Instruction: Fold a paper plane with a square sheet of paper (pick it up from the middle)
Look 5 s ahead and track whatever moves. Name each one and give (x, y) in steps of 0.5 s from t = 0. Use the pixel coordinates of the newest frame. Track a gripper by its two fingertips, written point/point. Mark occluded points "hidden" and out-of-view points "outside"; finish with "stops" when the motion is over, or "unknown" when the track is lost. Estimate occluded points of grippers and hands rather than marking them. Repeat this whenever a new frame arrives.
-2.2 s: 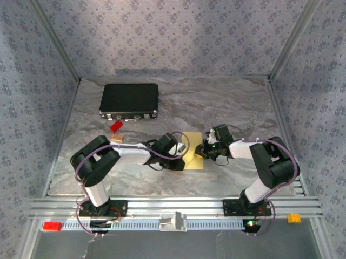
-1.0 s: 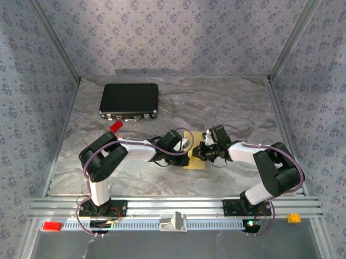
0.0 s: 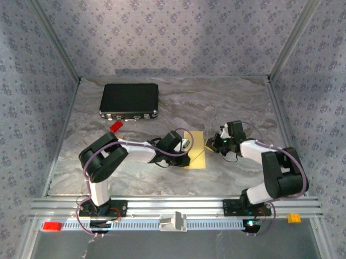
yellow folded paper sheet: (195, 150) (195, 150) (195, 150) (195, 150) (195, 150) (194, 150) (194, 150) (194, 150) (193, 150) (201, 144) (198, 145)
robot's left gripper: (189, 164)/(189, 164) (193, 153)/(193, 153) (189, 156)/(189, 156) (189, 157)/(189, 157) (189, 157)/(189, 157) (189, 157)/(189, 157) (189, 157)/(189, 157) (189, 157)/(189, 157) (187, 157)/(188, 157) (175, 149)/(178, 149) (149, 145)/(157, 145)
robot's right gripper: (206, 145)/(206, 145) (203, 156)/(205, 158) (200, 161)/(204, 163) (198, 162)/(203, 165) (196, 154)/(202, 158) (197, 150)/(201, 154) (198, 151)/(200, 153) (198, 150)/(200, 151) (199, 150)/(199, 150) (204, 143)/(204, 143) (214, 140)/(214, 140)

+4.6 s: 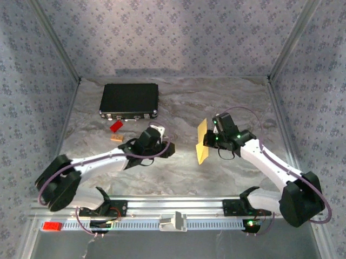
yellow folded paper sheet: (203, 142) (197, 145) (192, 149) (189, 151) stops
robot's left gripper: (170, 147)/(174, 147) (143, 145)/(152, 144) (129, 148)/(139, 145) (149, 149)/(156, 148) (170, 153)/(176, 153) (172, 154)/(178, 153) (176, 155)/(181, 154) (177, 155)/(182, 153) (179, 154)/(182, 153) stops
robot's right gripper: (206, 140)/(206, 140) (211, 141)/(212, 141) (184, 150)/(186, 149) (187, 144)/(192, 145) (195, 152)/(196, 152) (195, 156)/(195, 156) stops

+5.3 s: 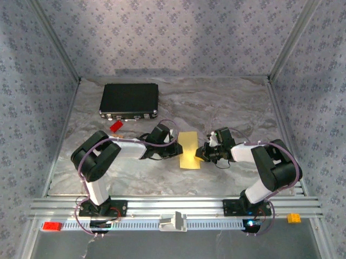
yellow folded paper sheet: (189, 150) (187, 151) (183, 148) (183, 148) (183, 148) (183, 147) (182, 148) (182, 150) (181, 152) (181, 154) (181, 156)
robot's left gripper: (181, 153)/(183, 152) (180, 152)/(180, 152) (178, 150)/(178, 150) (178, 150)/(178, 150) (178, 150)/(178, 150) (178, 149)/(178, 149) (178, 150)/(178, 149) (168, 149)/(175, 146) (161, 147)/(169, 145) (165, 146)/(170, 144) (177, 144)/(179, 144)
robot's right gripper: (195, 156)/(195, 156) (196, 148)/(201, 151) (185, 158)/(195, 152) (177, 170)/(184, 160) (178, 167)/(183, 160) (180, 163)/(182, 160) (181, 162)/(181, 161) (182, 163)/(182, 163) (181, 162)/(181, 162) (177, 168)/(177, 168) (176, 167)/(176, 166)

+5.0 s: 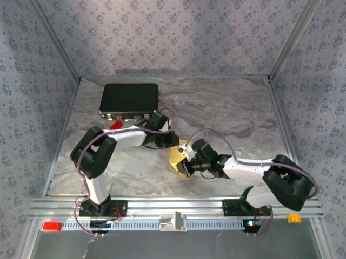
robot's left gripper: (177, 145)/(179, 144) (177, 148)/(179, 148) (177, 148)/(179, 148) (177, 148)/(179, 148) (177, 148)/(179, 148) (177, 148)/(179, 148) (177, 147)/(180, 147) (176, 143)/(176, 142) (179, 156)/(180, 156) (180, 158)/(180, 158) (178, 160)/(178, 160)
robot's right gripper: (176, 167)/(176, 166) (179, 163)/(179, 163) (184, 161)/(184, 161) stops

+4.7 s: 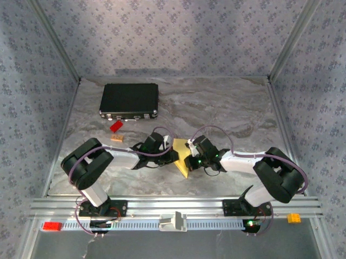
robot's right gripper: (186, 162)/(186, 162) (186, 162)/(186, 162) (184, 156)/(189, 155) (177, 169)/(177, 169) (176, 170)/(176, 170) (179, 173)/(179, 173) (179, 170)/(179, 170) (183, 175)/(183, 175) (181, 169)/(181, 169) (182, 171)/(182, 171) (183, 172)/(183, 172)

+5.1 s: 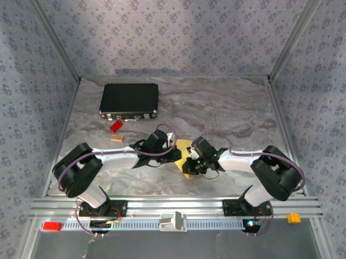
robot's left gripper: (182, 156)/(182, 156) (180, 162)/(180, 162) (175, 156)/(175, 156) (170, 153)/(170, 153) (177, 157)/(177, 157) stops

